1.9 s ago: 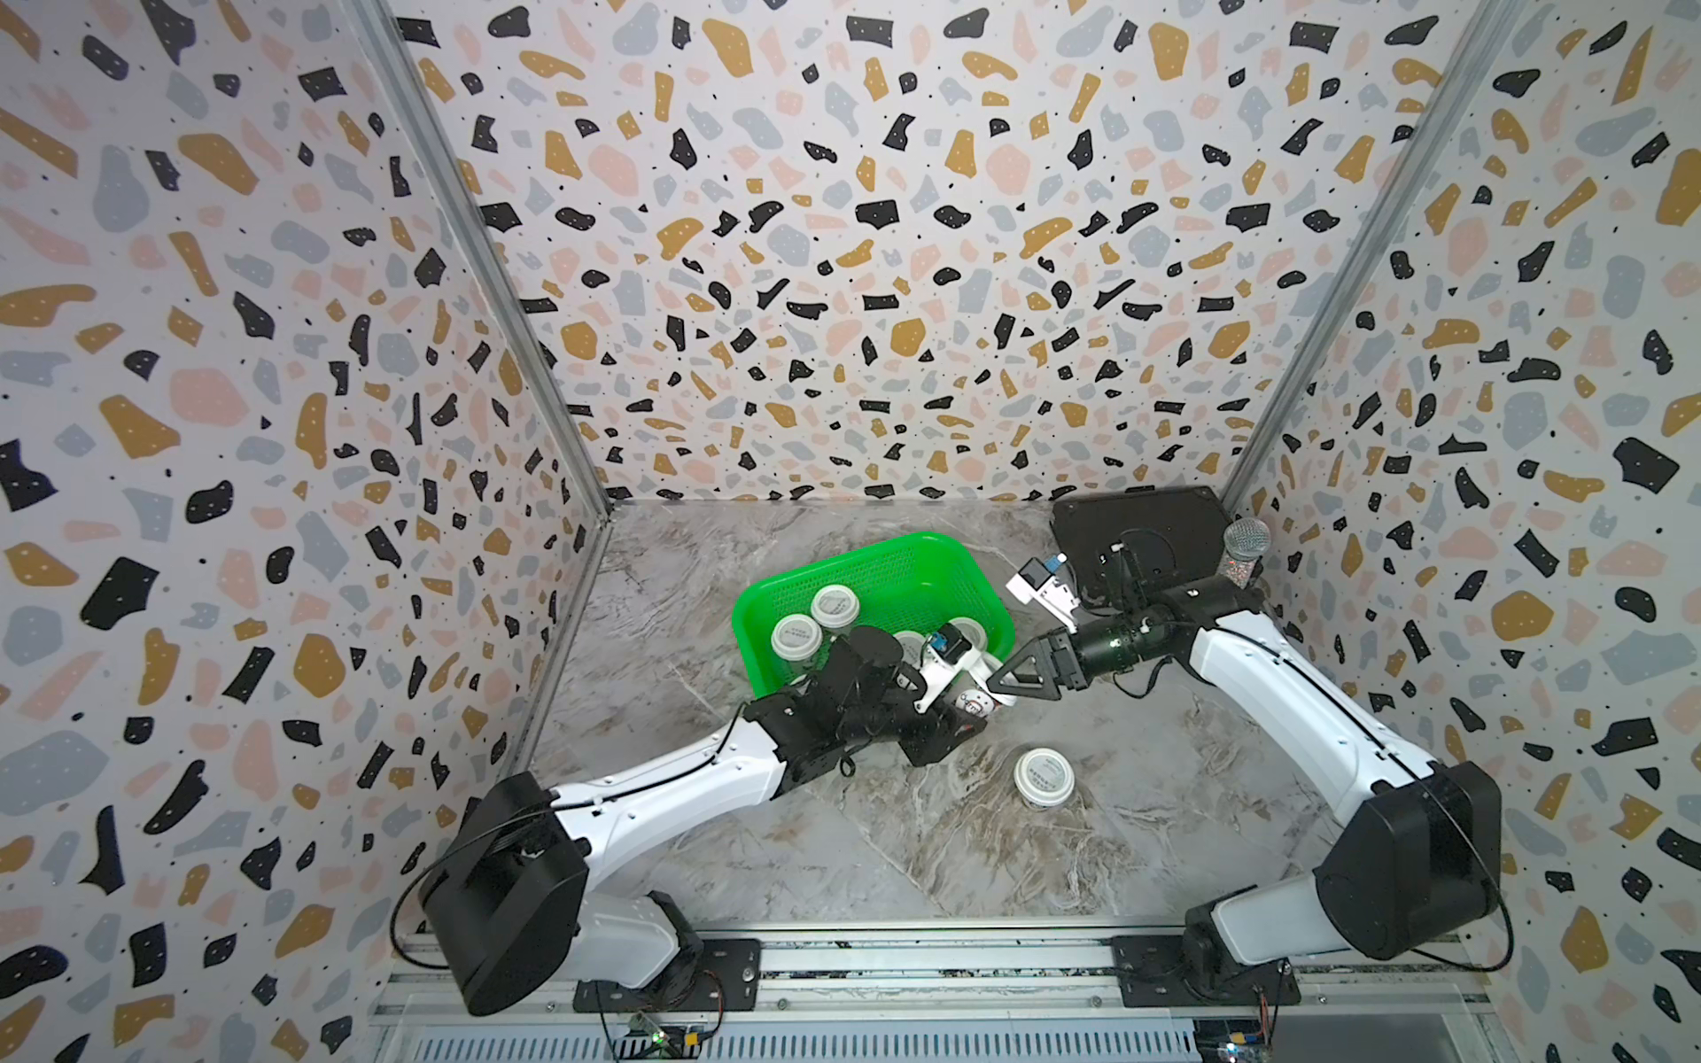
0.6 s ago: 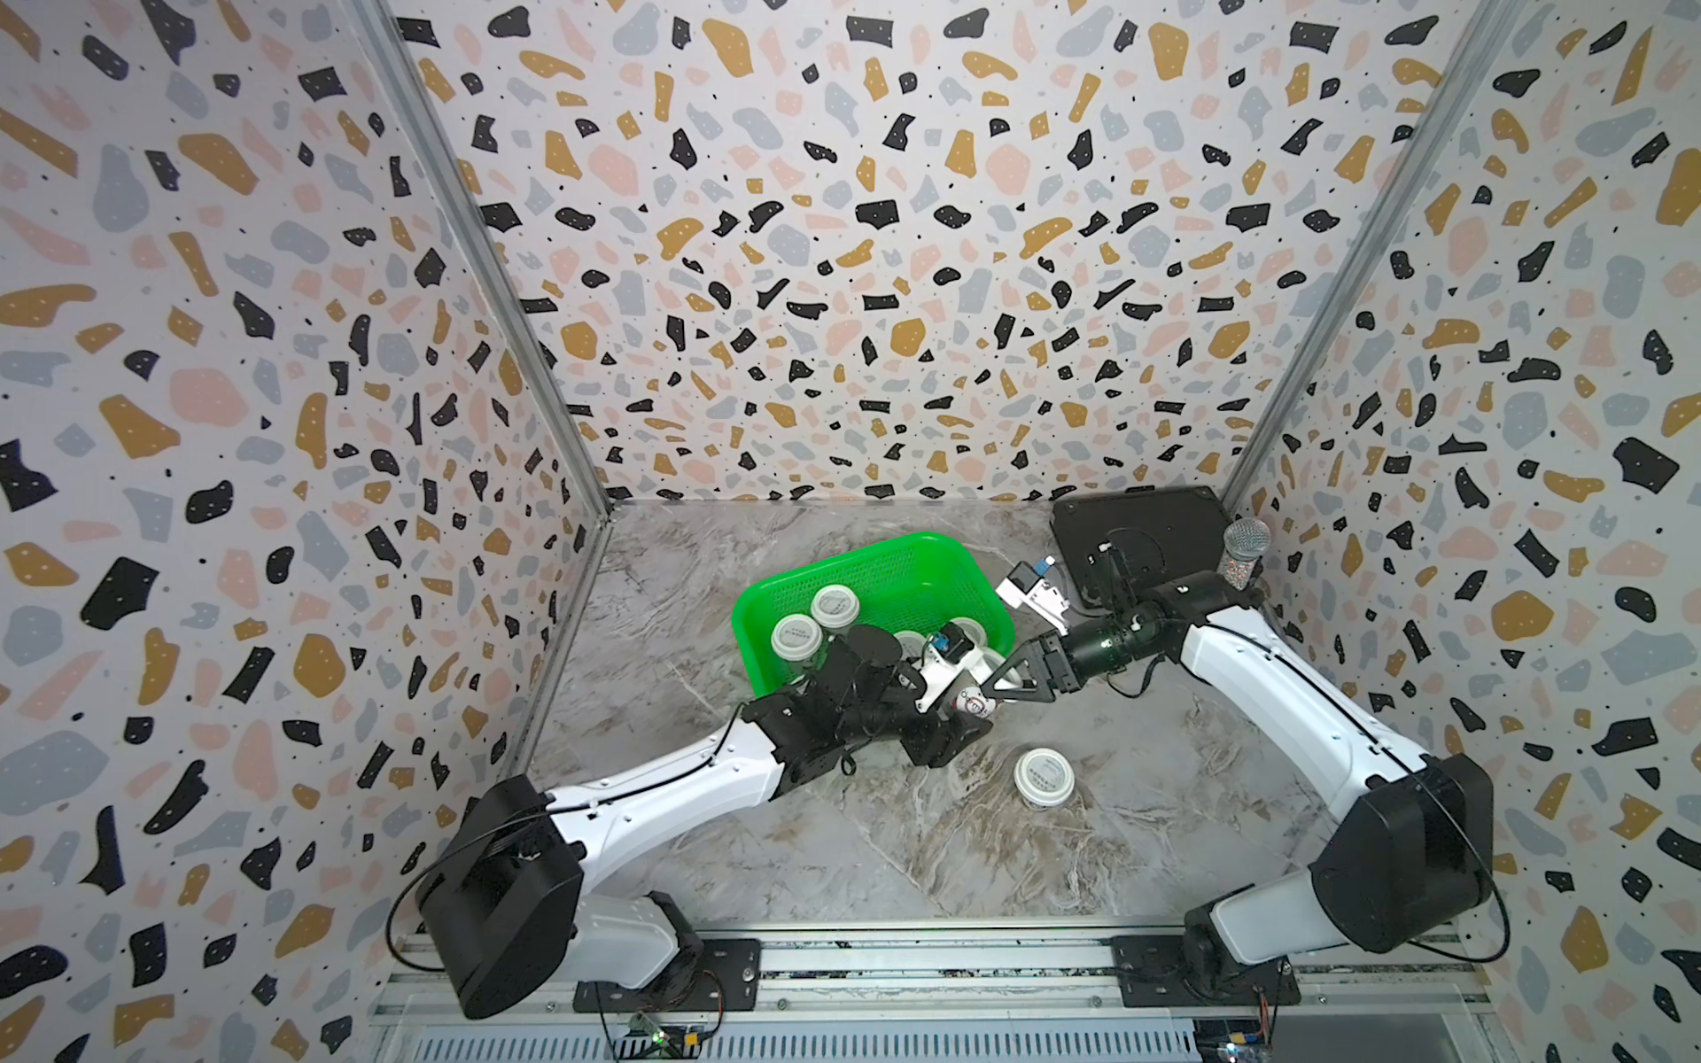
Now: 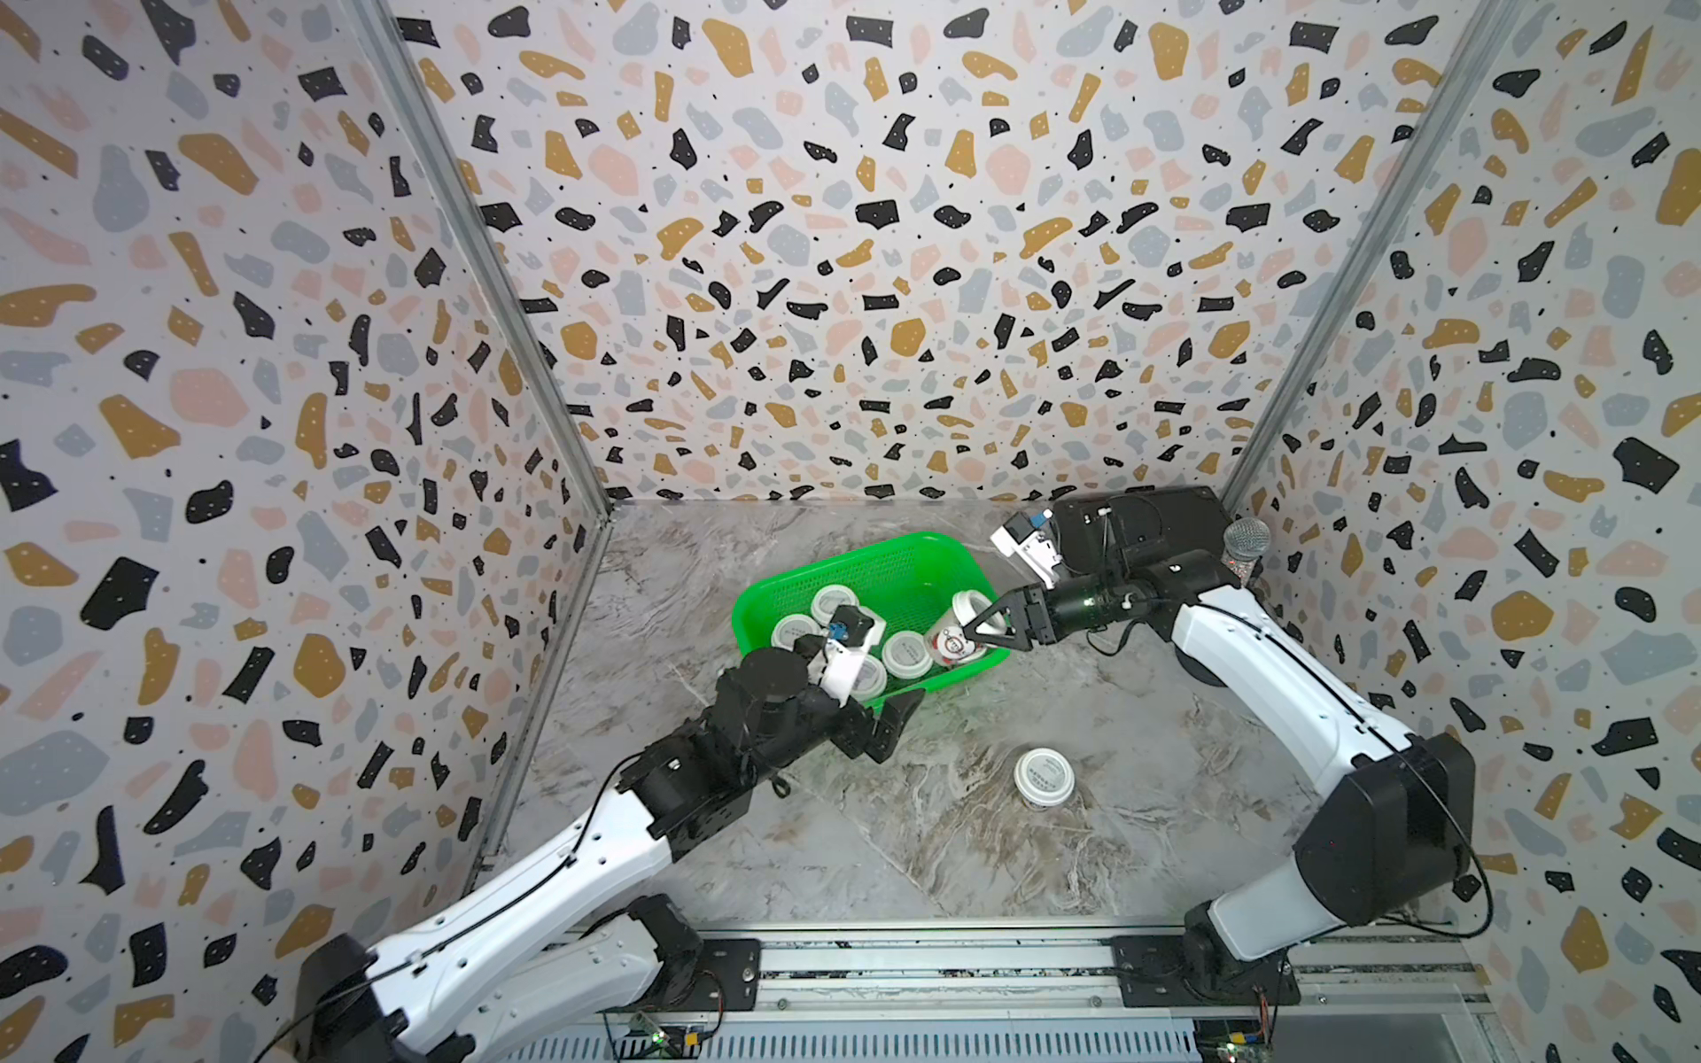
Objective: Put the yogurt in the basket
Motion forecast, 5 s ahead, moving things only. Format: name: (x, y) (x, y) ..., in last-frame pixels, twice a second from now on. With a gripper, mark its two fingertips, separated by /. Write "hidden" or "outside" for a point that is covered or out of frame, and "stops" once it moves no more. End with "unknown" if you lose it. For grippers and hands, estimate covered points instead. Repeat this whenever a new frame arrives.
white-lidded yogurt cup: (960, 630) (908, 586) (895, 592) stops
robot's left gripper: (855, 652)/(912, 696) (698, 661)/(779, 681) (661, 682)/(745, 698) (660, 682)/(744, 698) (659, 683)/(742, 697) (659, 683)/(742, 697) (666, 685)/(748, 701) (731, 688)/(802, 714) stops
robot's right gripper: (967, 639)/(982, 634) (898, 593)/(926, 588) (882, 598)/(916, 587) (875, 613)/(911, 599) (870, 616)/(909, 600) (866, 620)/(912, 600) (876, 572)/(926, 548) (1000, 642)/(1058, 622) (1041, 748)/(1101, 728) (1025, 783)/(1081, 756) (1021, 792)/(1072, 766)

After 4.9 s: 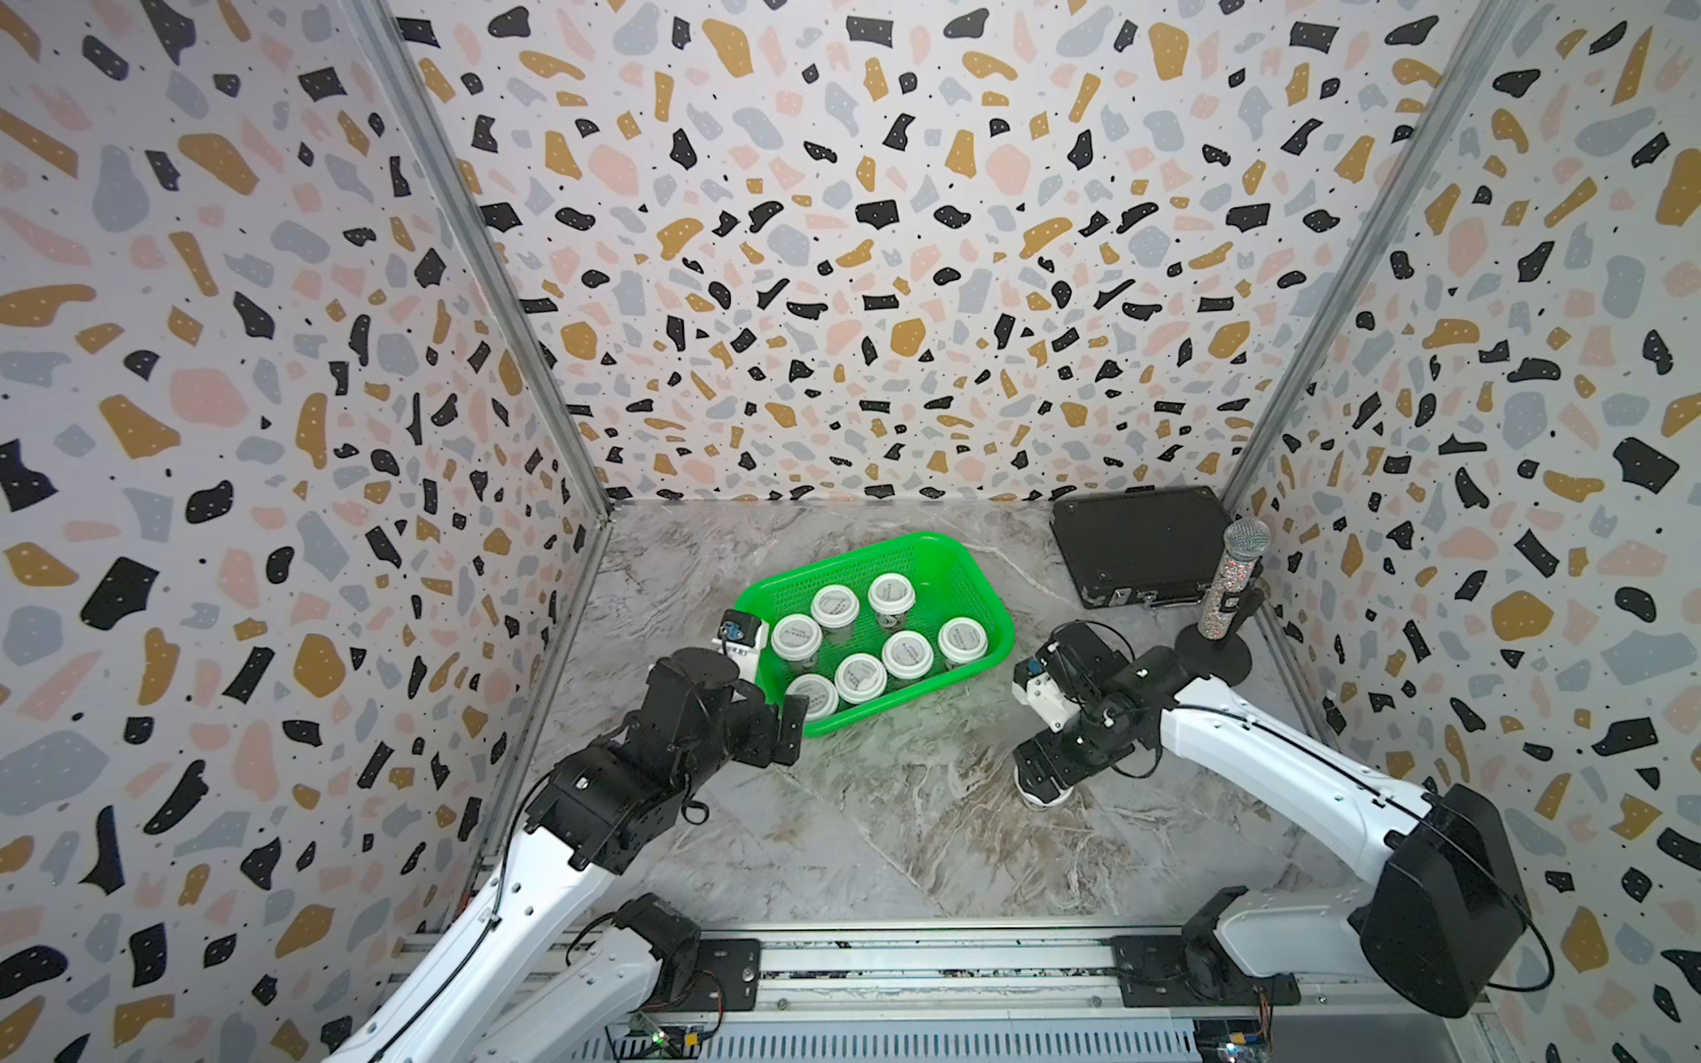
white-lidded yogurt cup: (1045, 779) (1045, 779) (1045, 779) (1044, 777) (1037, 766) (992, 681) (952, 593) (944, 572) (939, 579) stops
robot's right gripper: (1022, 790)/(1074, 764) (1023, 793)/(1068, 770) (1022, 793)/(1064, 772) (1022, 795)/(1064, 772) (1021, 783)/(1059, 763) (985, 694)/(1019, 674) (946, 599)/(983, 584) (931, 583)/(968, 570) stops

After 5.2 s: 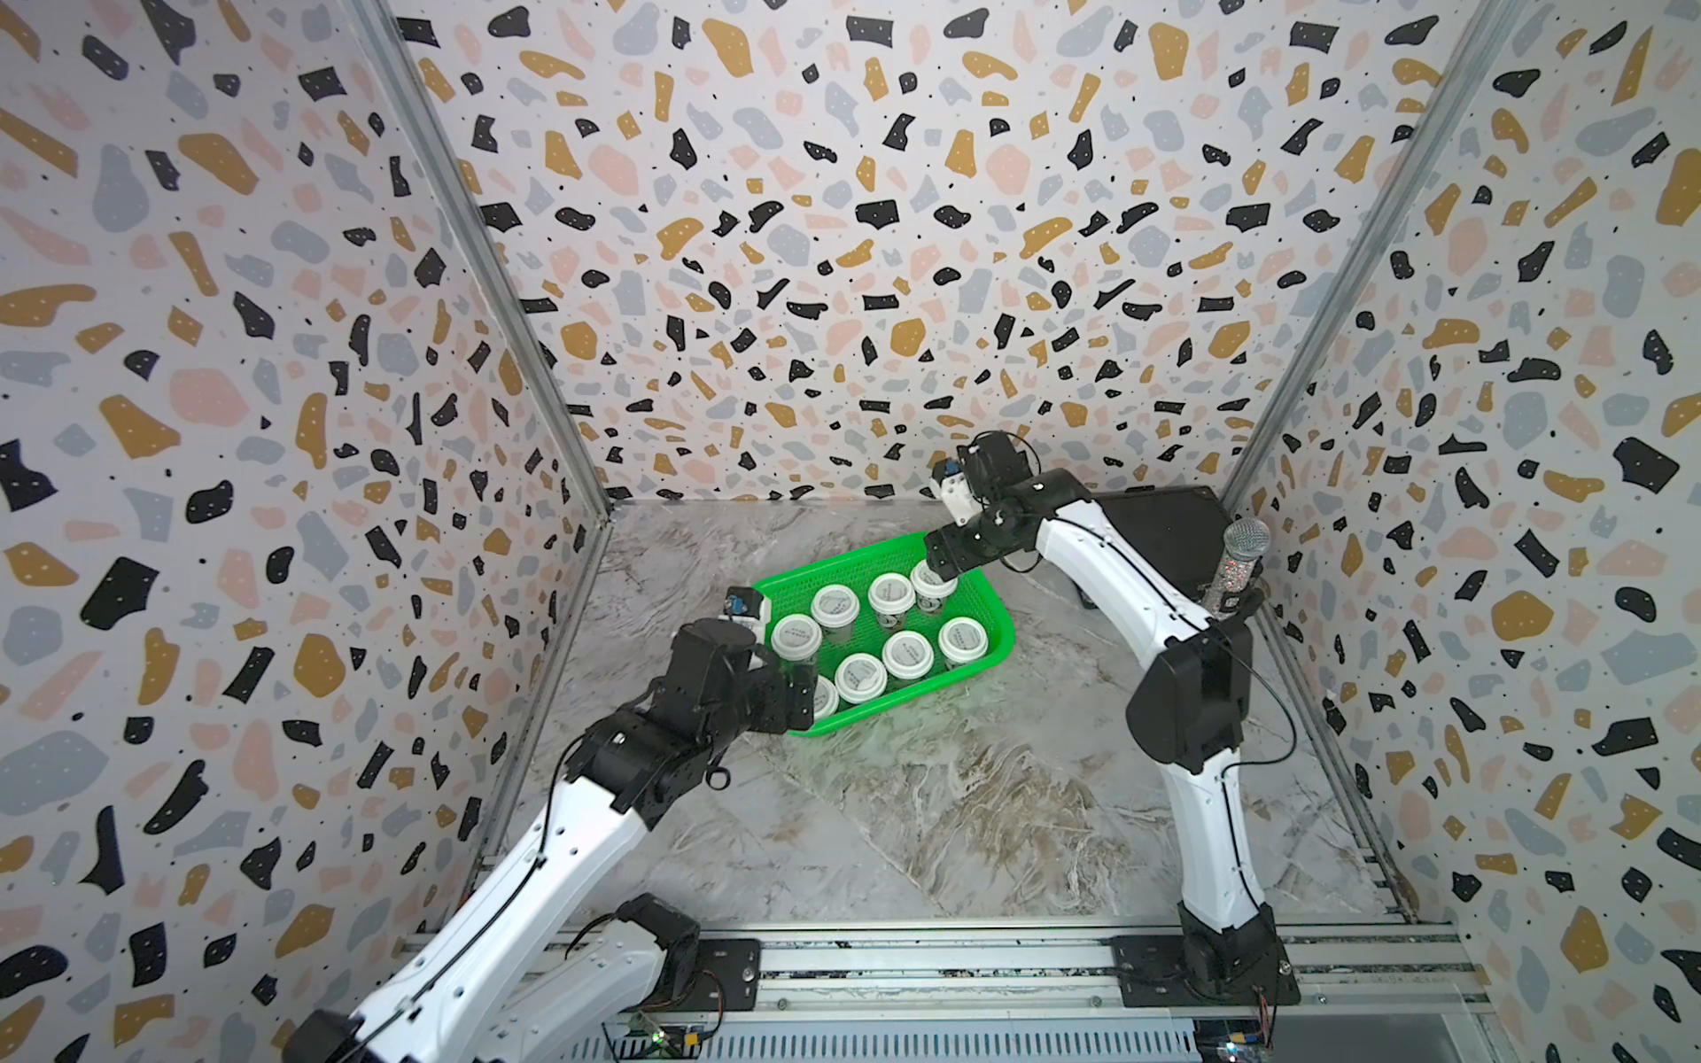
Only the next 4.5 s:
robot's left gripper: (743, 673)/(810, 677) (808, 600)/(819, 600) (807, 579)/(808, 579) (808, 589)/(809, 589) (808, 590)/(810, 589) (816, 593)/(818, 593) (797, 568)/(815, 565) (665, 621)/(735, 606) (677, 680)/(744, 681) (686, 670)/(749, 671)
robot's right gripper: (929, 568)/(973, 551) (972, 606)/(1019, 591) (994, 644)/(1042, 629) (1011, 637)/(1062, 621) (1011, 648)/(1062, 633) (1011, 650)/(1062, 634) (1027, 655)/(1086, 641) (1141, 666)/(1215, 674) (1144, 677)/(1211, 686) (1125, 670)/(1190, 675)

